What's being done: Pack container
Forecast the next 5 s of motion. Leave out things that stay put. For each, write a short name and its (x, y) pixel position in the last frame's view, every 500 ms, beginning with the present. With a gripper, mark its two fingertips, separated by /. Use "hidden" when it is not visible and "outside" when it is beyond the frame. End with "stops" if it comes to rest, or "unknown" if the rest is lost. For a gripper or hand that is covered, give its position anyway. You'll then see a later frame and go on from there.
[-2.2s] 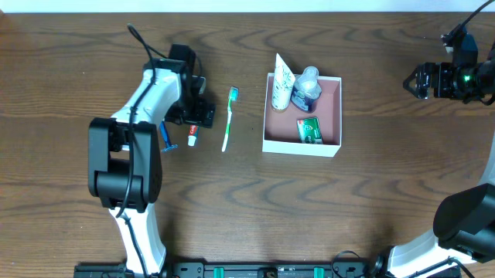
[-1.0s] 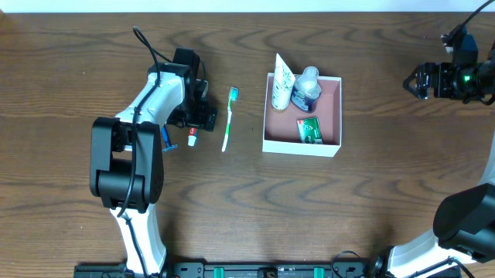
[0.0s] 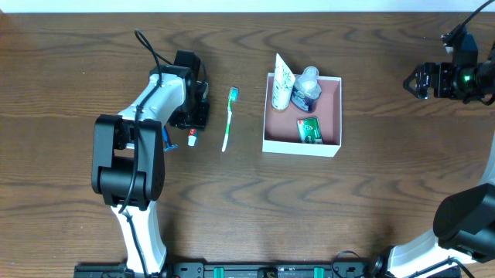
Colgate toothpaste tube: (196, 120) (194, 110) (192, 100) (231, 65) (311, 78) hidden hidden hidden (295, 120) (294, 117) (294, 117)
robot's left gripper: (189, 125)/(202, 128) (193, 127)/(198, 128) (190, 113)/(195, 114) (225, 56)/(232, 58) (325, 81)/(331, 85) (328, 93)/(334, 96) (323, 98)/(329, 101) (319, 101)/(327, 104) (316, 96)/(329, 101) (309, 93)/(335, 104) (212, 84)/(260, 99)

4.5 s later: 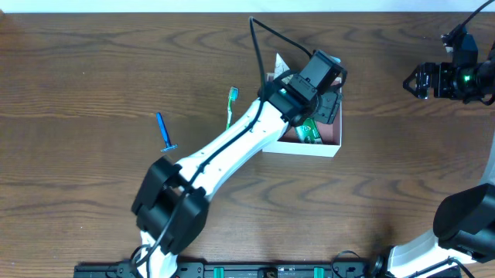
robot's left gripper: (309, 93)/(335, 104) (212, 84)/(260, 99) (179, 93)/(219, 101) (192, 113)/(227, 120) (203, 112)/(236, 119) (202, 120)/(235, 128) (203, 125)/(235, 132) (204, 123)/(236, 130) (204, 123)/(236, 130) (204, 129)/(235, 136) (210, 126)/(232, 131)

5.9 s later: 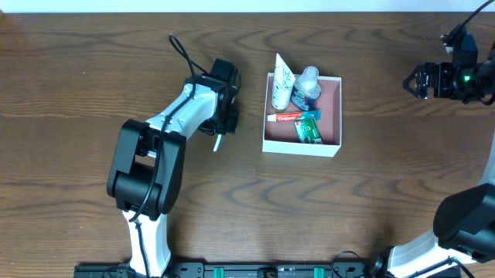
green and white toothbrush: (224, 119) (226, 89) (276, 93) (304, 102) (302, 120) (298, 123) stops
robot's left gripper: (221, 129)/(222, 130) (221, 102)/(222, 102) (276, 107)/(277, 107) (301, 116)/(302, 117) (303, 115)/(306, 118) (261, 111)/(285, 129) (163, 100)/(195, 99) (153, 122)/(181, 116) (153, 130)/(179, 121) (153, 135)/(179, 126) (154, 135)/(179, 126)

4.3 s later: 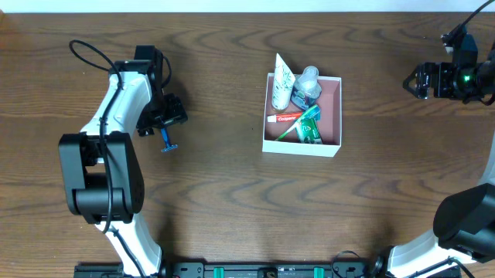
blue disposable razor: (165, 133) (165, 133) (165, 133) (165, 133) (165, 133) (167, 132) (168, 131) (168, 119) (235, 100) hidden (309, 130)
robot's left gripper: (154, 132)/(180, 123) (154, 135)/(179, 126) (154, 133)/(179, 124) (155, 136)/(180, 127) (159, 136)/(179, 128) (165, 133)/(173, 130) (168, 132)/(170, 131) (167, 125)/(168, 124) (235, 91)/(237, 91) (305, 112)/(307, 112) (301, 110)/(310, 115)

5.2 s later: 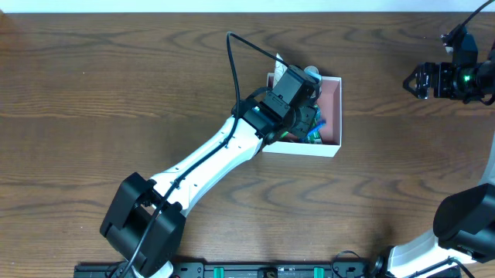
robot's left gripper: (297, 108)/(312, 116) (243, 116)/(281, 136) (205, 132)/(247, 153) (200, 142)/(241, 163) (181, 147)/(221, 162) (171, 155)/(209, 171) (165, 151)/(204, 165) (158, 154)/(197, 166) (152, 154)/(192, 163) stops

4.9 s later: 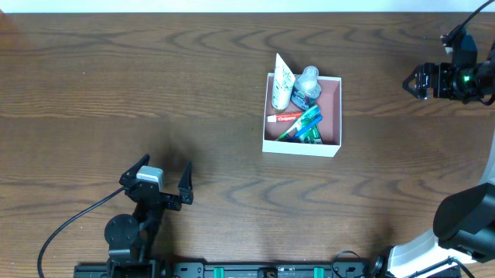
robot's right gripper: (404, 85)/(440, 87) (404, 85)/(440, 87) (399, 85)/(448, 72) (382, 169)/(434, 148) (360, 165)/(410, 141) (342, 164)/(384, 148) (353, 157)/(393, 153) stops

